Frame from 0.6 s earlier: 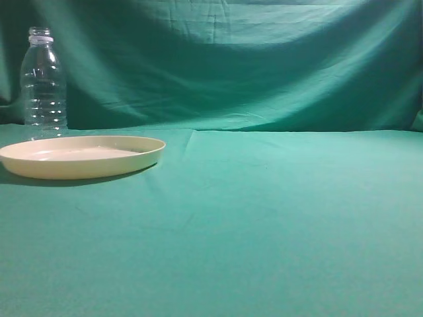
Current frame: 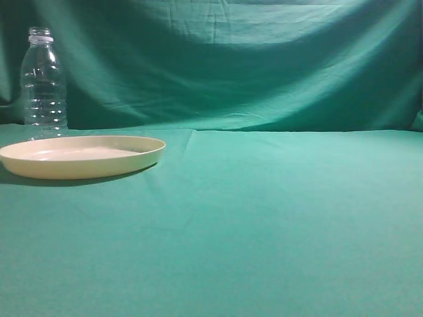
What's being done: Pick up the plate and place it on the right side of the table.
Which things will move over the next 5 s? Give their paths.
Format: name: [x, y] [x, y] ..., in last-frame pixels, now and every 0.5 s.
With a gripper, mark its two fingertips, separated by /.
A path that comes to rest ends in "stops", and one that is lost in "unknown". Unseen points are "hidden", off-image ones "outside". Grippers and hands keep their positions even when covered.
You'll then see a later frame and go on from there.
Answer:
cream round plate: [82, 157] [82, 157] [82, 157] [82, 157] [82, 157] [82, 157] [82, 157] [82, 157] [81, 157] [119, 124] [275, 61]
black robot gripper: outside outside outside outside outside [172, 75]/[182, 78] [140, 122]/[169, 122] [141, 151]/[186, 146] [153, 151]/[166, 154] [176, 88]/[184, 86] [321, 24]/[327, 23]

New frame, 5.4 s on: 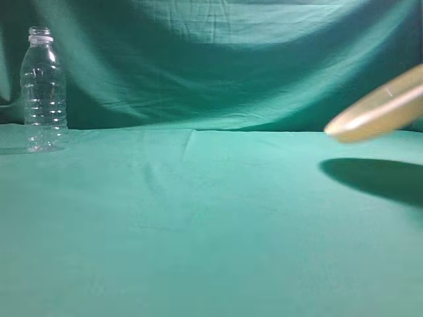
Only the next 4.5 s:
cream round plate: [402, 96] [411, 148] [410, 162] stops

